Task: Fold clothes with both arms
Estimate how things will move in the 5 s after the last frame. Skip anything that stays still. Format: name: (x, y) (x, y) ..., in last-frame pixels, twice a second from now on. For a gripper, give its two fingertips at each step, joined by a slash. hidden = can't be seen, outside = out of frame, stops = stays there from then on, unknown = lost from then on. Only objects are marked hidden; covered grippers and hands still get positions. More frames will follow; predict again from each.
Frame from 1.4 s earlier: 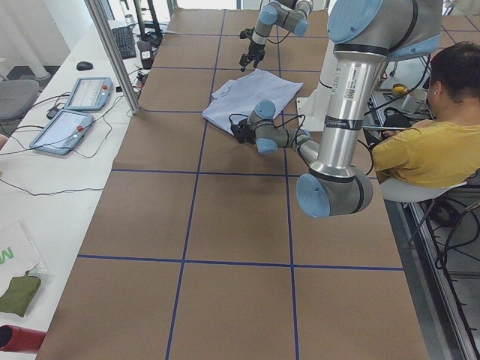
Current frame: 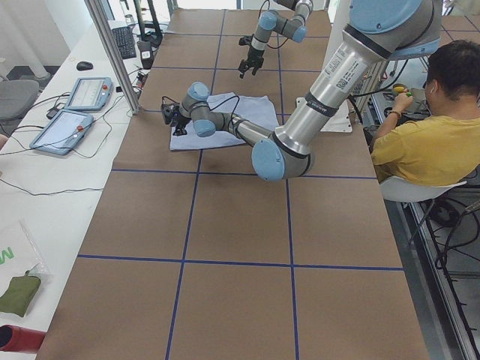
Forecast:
robot's left gripper: (175, 134)/(174, 127) (190, 131)/(185, 115) (191, 131)/(186, 114) (191, 131)/(186, 115) (191, 131)/(186, 115) (191, 131)/(186, 114) (191, 131)/(186, 115) (191, 131)/(186, 115) (197, 131)/(190, 115) (232, 129)/(223, 114) (260, 134)/(249, 121)
robot's right gripper: (242, 79)/(253, 76) (252, 88)/(263, 86) (263, 95)/(275, 95) (265, 98)/(276, 98) (263, 100)/(275, 100) (260, 99)/(271, 100) (260, 101)/(270, 101) (263, 103)/(266, 103) (264, 102)/(265, 102) (266, 100)/(266, 100) (269, 101)/(270, 101)

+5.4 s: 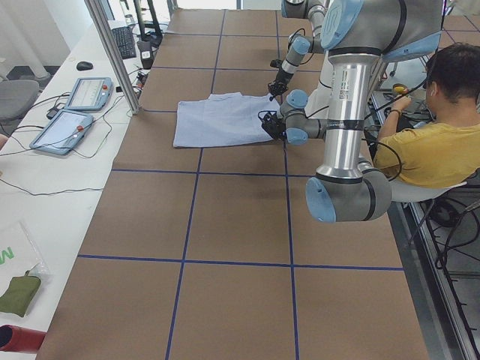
light blue shirt: (227, 120) (228, 120) (228, 120) (230, 119) (235, 115) (233, 114) (228, 115) (219, 117) (217, 116) stops
robot's left gripper: (276, 139)/(266, 128) (285, 139)/(275, 130) (285, 138)/(278, 132) (285, 126)/(285, 126) (289, 106)/(289, 106) (276, 98)/(276, 97) (245, 102)/(245, 102) (215, 111)/(214, 111) (200, 124)/(199, 124) (195, 131)/(195, 131) (189, 139)/(183, 129)
robot's right gripper: (271, 101)/(271, 101) (271, 101)/(272, 101) (271, 100)/(272, 100) (271, 96)/(272, 96) (275, 81)/(275, 81) (259, 73)/(259, 73) (232, 74)/(233, 75) (206, 85)/(207, 86) (195, 92)/(195, 92) (190, 98)/(194, 99) (178, 89)/(192, 91)

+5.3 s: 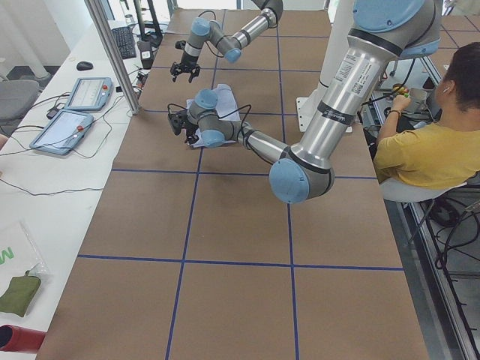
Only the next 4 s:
robot's left gripper: (186, 143)/(181, 129) (180, 169)/(184, 151) (168, 208)/(182, 189) (167, 231)/(184, 211) (169, 230)/(186, 209) (177, 235)/(193, 213) (183, 238)/(198, 215) stops
robot's right gripper: (176, 79)/(190, 79) (186, 49)/(196, 46) (206, 23)/(209, 18) (216, 3)/outside (218, 0)/outside (222, 2)/outside (224, 3)/outside (230, 3)/outside (235, 6)/(235, 1)

